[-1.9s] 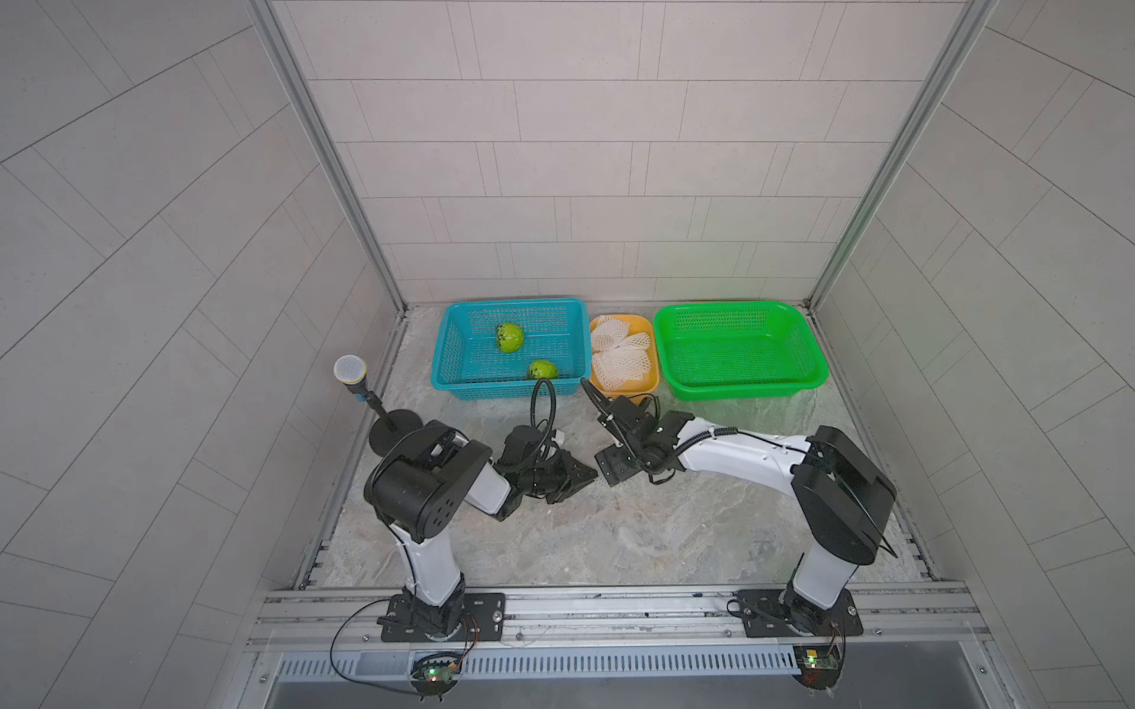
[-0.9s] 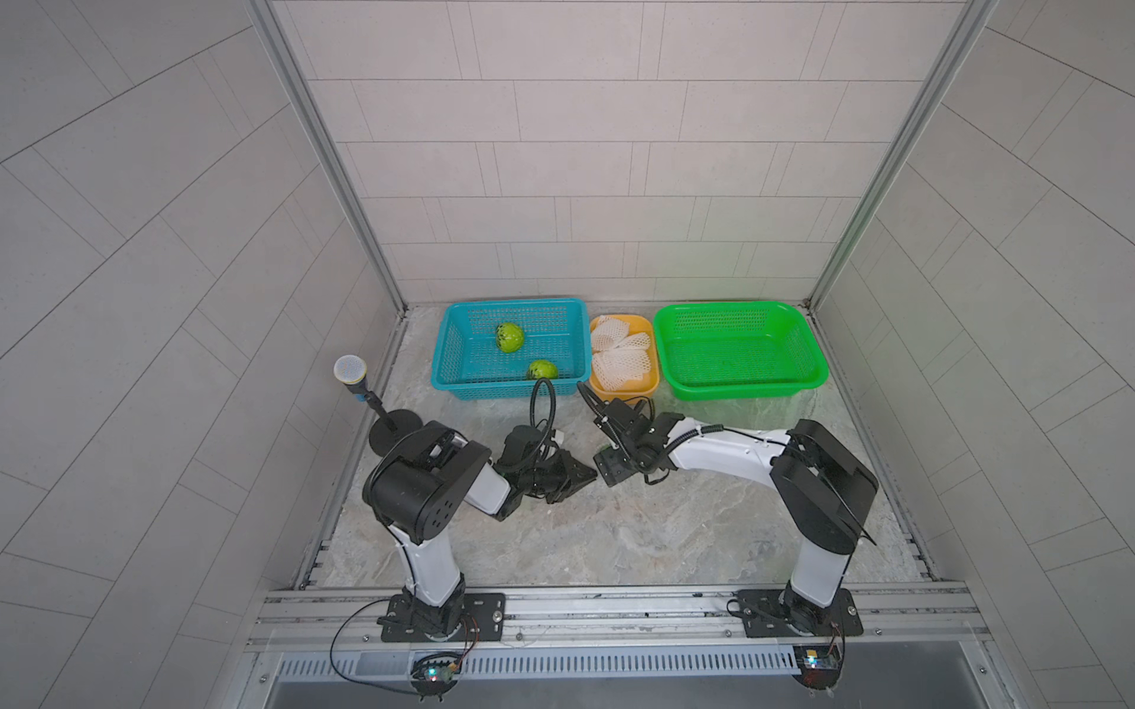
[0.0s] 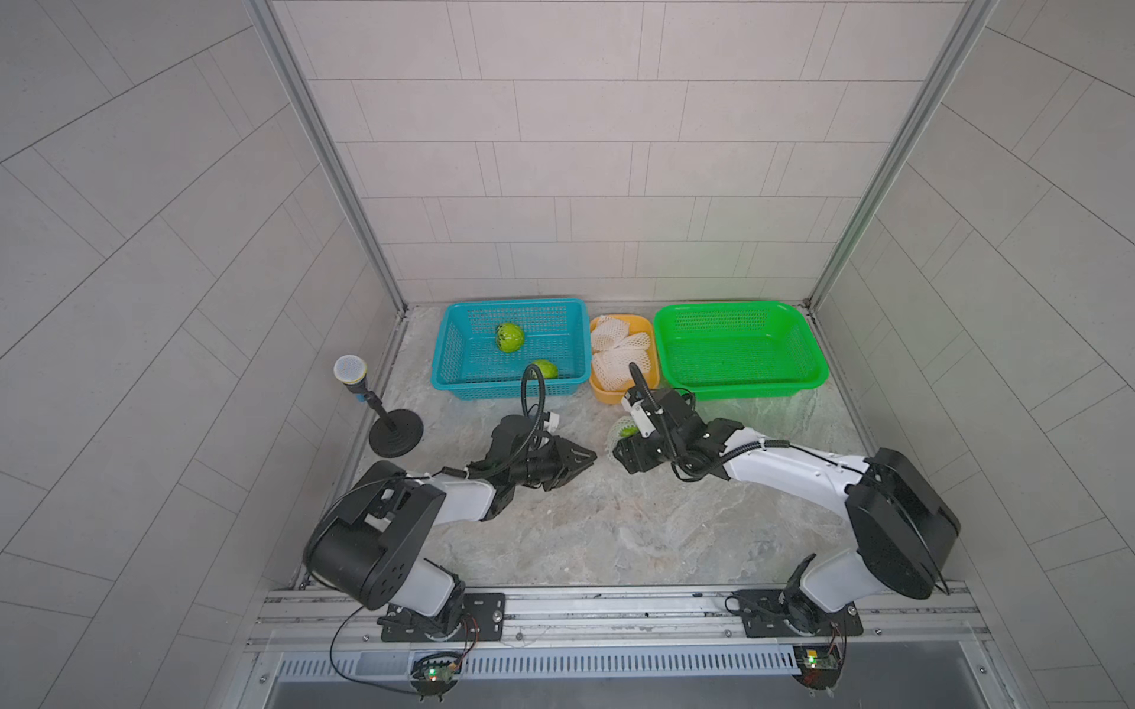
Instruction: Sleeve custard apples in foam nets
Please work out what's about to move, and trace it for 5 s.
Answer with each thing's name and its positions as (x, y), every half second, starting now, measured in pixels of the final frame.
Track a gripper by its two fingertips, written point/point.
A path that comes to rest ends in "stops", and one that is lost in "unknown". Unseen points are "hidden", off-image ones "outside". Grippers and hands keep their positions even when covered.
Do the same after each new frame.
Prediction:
left gripper: (598, 454)/(594, 459) (579, 410)/(577, 416) (592, 403)/(591, 415) (607, 417)/(605, 425) (616, 430)/(615, 435) (620, 432)/(618, 439) (619, 437)/(617, 444) (617, 436)/(615, 443) (613, 432)/(611, 439) (612, 432)/(610, 439) (617, 423)/(615, 430)
right gripper: (617, 456)/(638, 436) (624, 455)/(652, 428) (622, 477)/(650, 443) stops

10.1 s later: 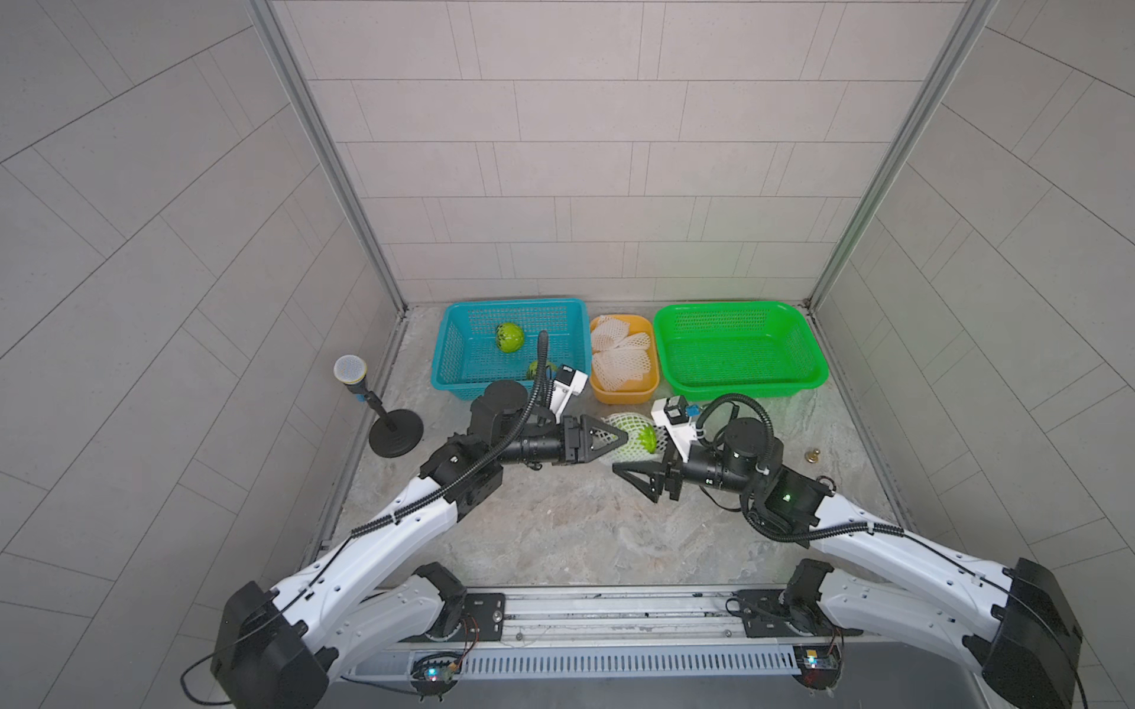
green custard apple: (635, 436) (635, 434) (641, 429) (670, 395) (704, 341) (703, 332) (693, 335) (690, 337) (683, 344) stops
white foam net: (630, 436) (630, 436) (635, 429) (662, 395) (697, 341) (697, 332) (690, 335) (686, 337) stops
left gripper: (628, 434)/(626, 440) (628, 434)/(627, 440) (623, 427)/(621, 434) (588, 408)/(588, 415) (584, 427)/(583, 434) (582, 430)/(581, 437) (580, 429)/(580, 436) (582, 429)/(582, 436) (580, 427)/(580, 434) (576, 429)/(576, 436) (567, 402)/(572, 411)
right gripper: (612, 464)/(644, 429) (612, 462)/(644, 427) (616, 454)/(649, 422) (642, 415)/(678, 390) (677, 351)/(710, 338) (679, 339)/(710, 329) (672, 339)/(702, 330) (670, 340)/(699, 330) (672, 342)/(697, 328) (681, 340)/(699, 324) (675, 365)/(693, 358)

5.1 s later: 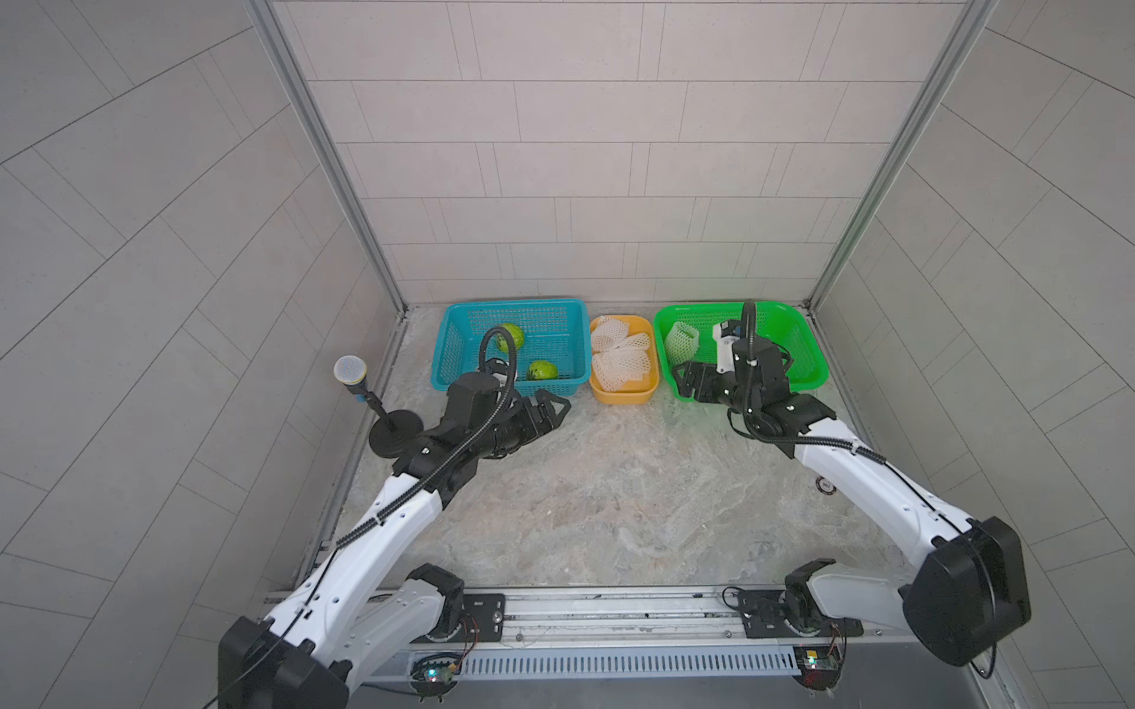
green custard apple: (543, 370) (543, 370) (543, 370) (543, 370) (548, 369) (545, 359) (542, 345) (550, 367) (564, 408) (591, 421) (601, 432)
left gripper: (566, 397)/(571, 406) (543, 354)/(550, 372) (534, 325)/(542, 345) (543, 332)/(552, 355) (550, 343)/(556, 364) (549, 336)/(558, 354) (545, 319)/(557, 335) (557, 341)/(557, 367) (575, 385)/(557, 424) (600, 401)/(579, 440) (613, 413)/(591, 448)
right gripper: (674, 370)/(692, 365) (667, 417)/(685, 420) (667, 433)/(685, 436) (667, 434)/(685, 438) (667, 436)/(685, 440) (666, 432)/(684, 436) (665, 427)/(683, 430) (651, 434)/(668, 425) (630, 452)/(645, 425) (613, 457)/(623, 423) (607, 453)/(620, 417)

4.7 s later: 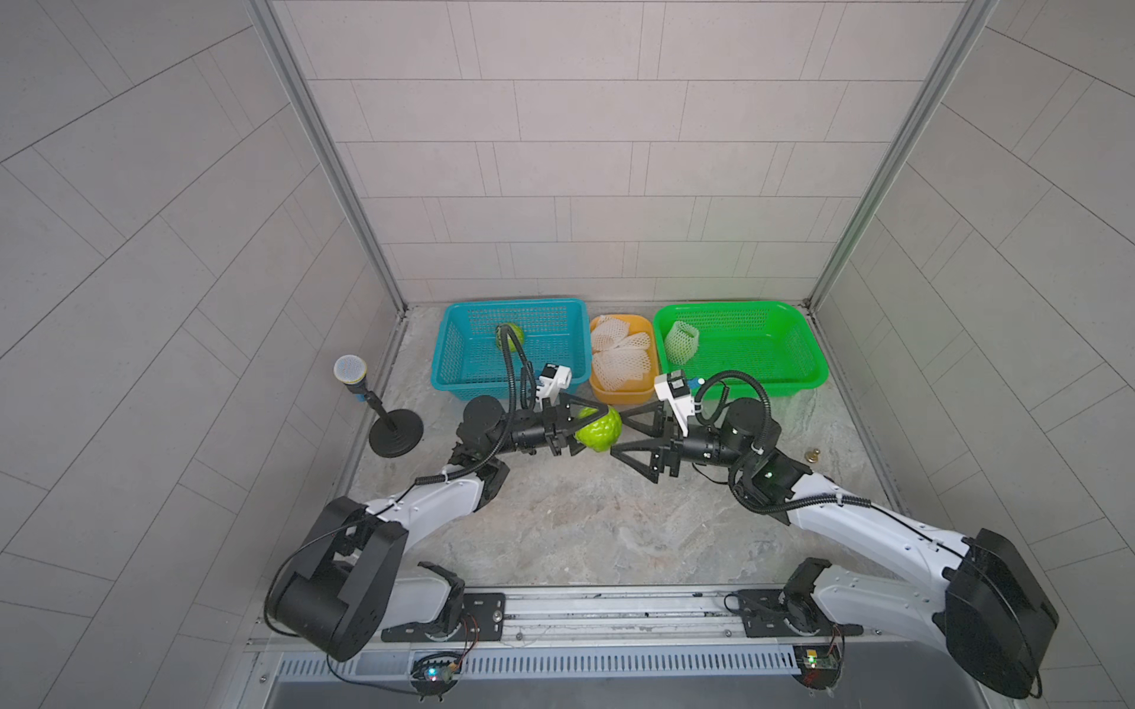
green custard apple: (598, 427) (603, 435) (608, 442) (619, 450) (654, 436) (642, 468) hidden hidden hidden (630, 470) (630, 470)
left gripper: (608, 408)/(587, 445) (616, 417)/(594, 451) (623, 425)/(600, 457) (617, 420)/(596, 452) (564, 427)/(567, 438) (557, 434)/(562, 445) stops
right gripper: (610, 450)/(621, 415) (604, 455)/(619, 418) (598, 461)/(618, 422) (605, 466)/(626, 429) (633, 445)/(663, 432) (628, 482)/(651, 463) (614, 486)/(638, 464) (608, 487)/(642, 463) (613, 463)/(640, 449) (620, 408)/(640, 401) (609, 374)/(628, 368)

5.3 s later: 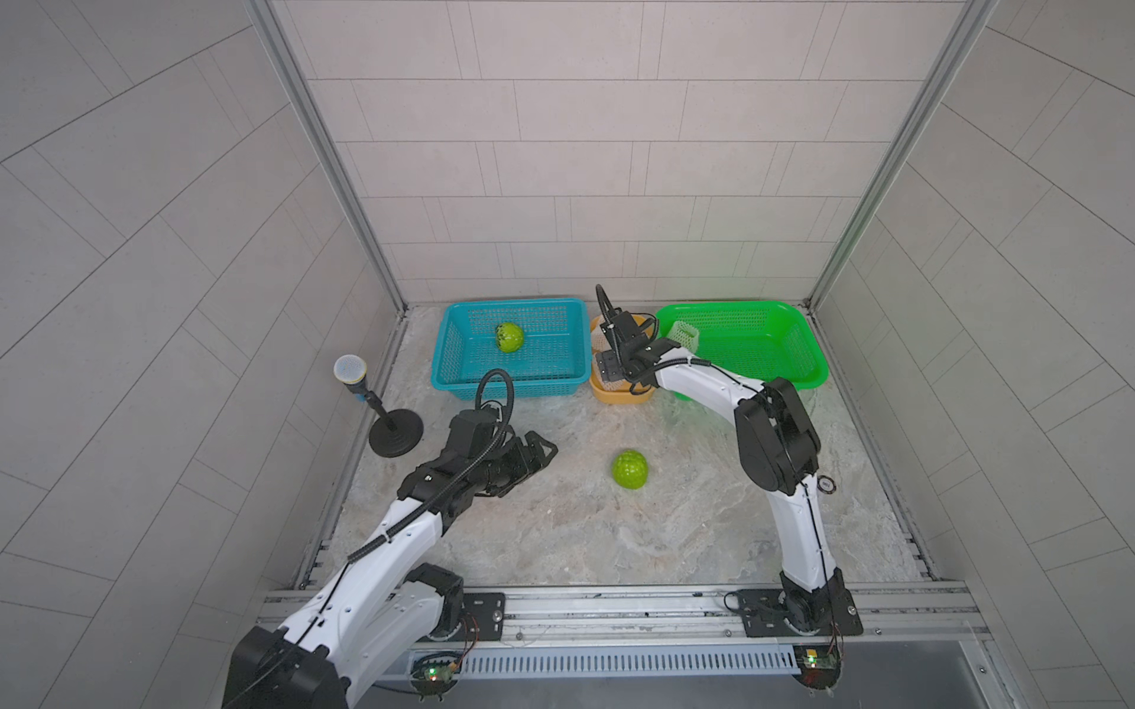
white foam net: (621, 367) (617, 369) (617, 368) (626, 364) (621, 397) (617, 424) stops
left gripper: (553, 441)/(557, 452) (553, 443)/(557, 453) (554, 444)/(557, 454) (558, 435)/(559, 443) (571, 422)/(568, 436) (583, 412)/(576, 430) (588, 416)/(584, 427) (594, 420)/(592, 428) (602, 424)/(600, 431) (607, 427)/(605, 434) (610, 429)/(608, 436)
right gripper: (599, 363)/(619, 358) (610, 371)/(621, 366) (619, 370)/(624, 367) (640, 364)/(643, 360) (636, 394)/(639, 389) (634, 419)/(635, 413) (637, 421)/(637, 413) (642, 424)/(641, 411) stops

